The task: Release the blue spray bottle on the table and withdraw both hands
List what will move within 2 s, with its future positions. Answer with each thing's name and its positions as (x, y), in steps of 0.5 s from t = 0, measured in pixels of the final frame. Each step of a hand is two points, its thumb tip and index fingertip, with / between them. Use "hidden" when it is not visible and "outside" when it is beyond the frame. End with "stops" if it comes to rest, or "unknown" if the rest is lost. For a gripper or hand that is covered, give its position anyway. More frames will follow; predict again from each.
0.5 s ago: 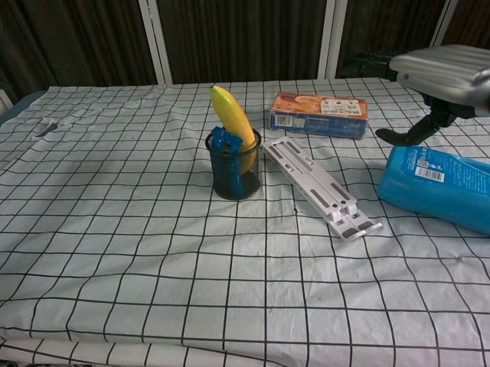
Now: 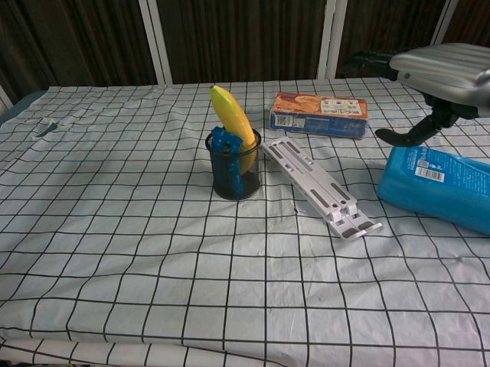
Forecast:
right robot hand: (376, 133)/(340, 70) (409, 134)/(372, 70) (485, 141)/(454, 79) (464, 144)/(488, 86) (457, 138)/(488, 80)

